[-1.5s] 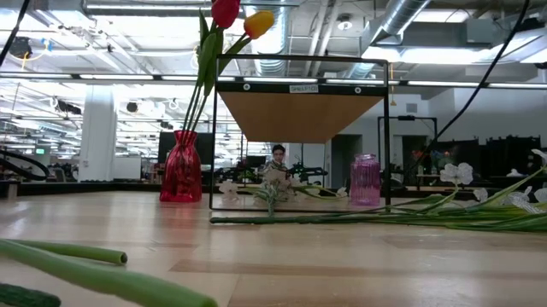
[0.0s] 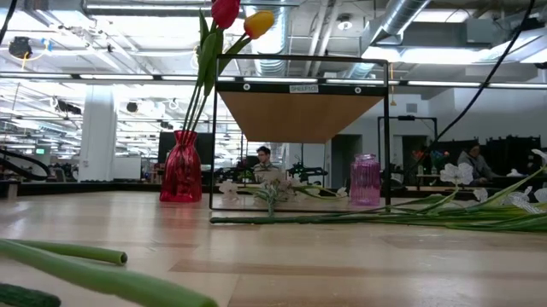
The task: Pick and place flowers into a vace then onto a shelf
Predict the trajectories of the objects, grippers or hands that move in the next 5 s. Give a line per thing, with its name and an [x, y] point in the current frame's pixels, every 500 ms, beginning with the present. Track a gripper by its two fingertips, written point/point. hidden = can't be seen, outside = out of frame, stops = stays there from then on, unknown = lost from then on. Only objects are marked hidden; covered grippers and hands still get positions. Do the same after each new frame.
white and blue tulip: hidden hidden hidden [362, 32] [361, 51] [359, 68] [361, 84] [366, 94] [371, 94] [374, 94] [377, 93]
robot's right gripper: outside outside outside [356, 41]/[356, 41] [359, 65]/[359, 66] [355, 74]/[355, 74] [354, 90]/[354, 90] [356, 99]/[360, 103] [377, 90]/[380, 96] [412, 88]/[412, 93] [449, 86]/[447, 93]

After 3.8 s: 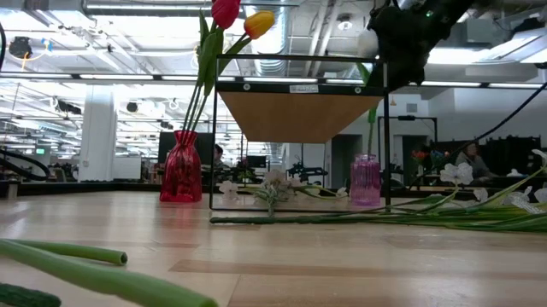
pink tulip: [104, 278] [104, 278] [104, 278] [104, 278] [104, 278] [95, 271] [51, 238] [7, 205] [36, 156] [16, 59] [14, 11]
flower with light green stem: [65, 251] [65, 251] [65, 251] [65, 251] [65, 251] [65, 250] [65, 248] [65, 246] [91, 235] stops
robot's left gripper: outside outside outside outside outside [50, 92]/[6, 79] outside outside outside [2, 47]/[2, 47] outside
robot's right gripper: [365, 93]/[369, 99] [394, 86]/[396, 91] [439, 88]/[438, 94] [463, 83]/[461, 91] [484, 40]/[481, 60] [536, 81]/[524, 107] outside outside outside outside outside

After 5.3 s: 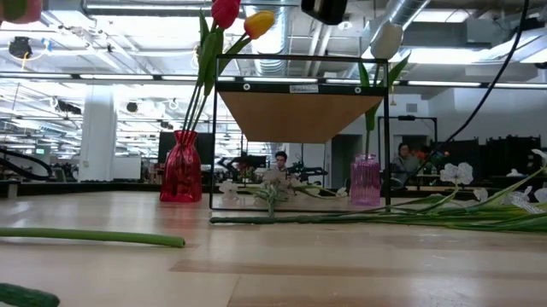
pink tulip: [19, 10] [19, 10] [19, 10] [14, 9] [15, 8] [21, 6] [88, 119] [114, 135] [137, 124] hidden hidden

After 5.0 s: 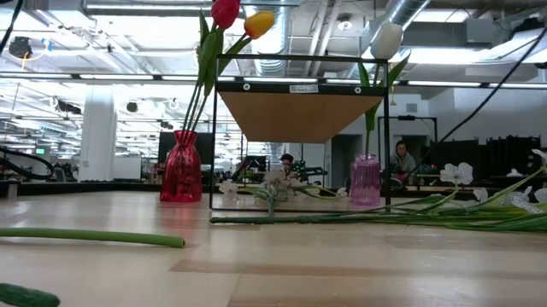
white and blue tulip: [378, 93] [378, 93] [378, 93] [378, 93] [378, 93] [408, 99] [416, 99] stops
pink tulip: hidden [363, 38] [362, 55] [354, 73] [353, 89] [356, 96] [354, 101] [350, 106] [346, 111] stops
purple ribbed glass vase: [365, 181] [365, 181] [365, 181] [365, 181] [365, 181] [373, 181] stops
robot's right gripper: outside outside [356, 36]/[356, 36] [341, 54]/[341, 54] [339, 71]/[339, 71] [345, 85]/[346, 85] [341, 83]/[344, 85] [344, 89]/[351, 95] [353, 85]/[362, 95] [362, 22]/[366, 38] outside

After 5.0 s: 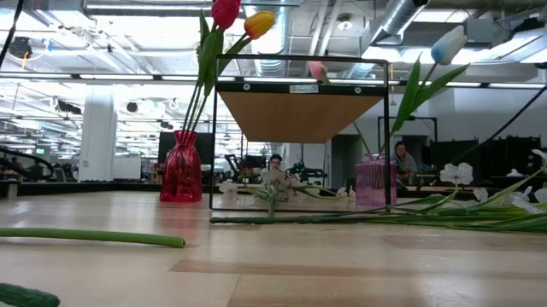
flower with light green stem: [91, 235] [91, 235] [90, 235] [89, 235] [86, 215] [81, 166] [43, 94] [62, 4] hidden hidden hidden

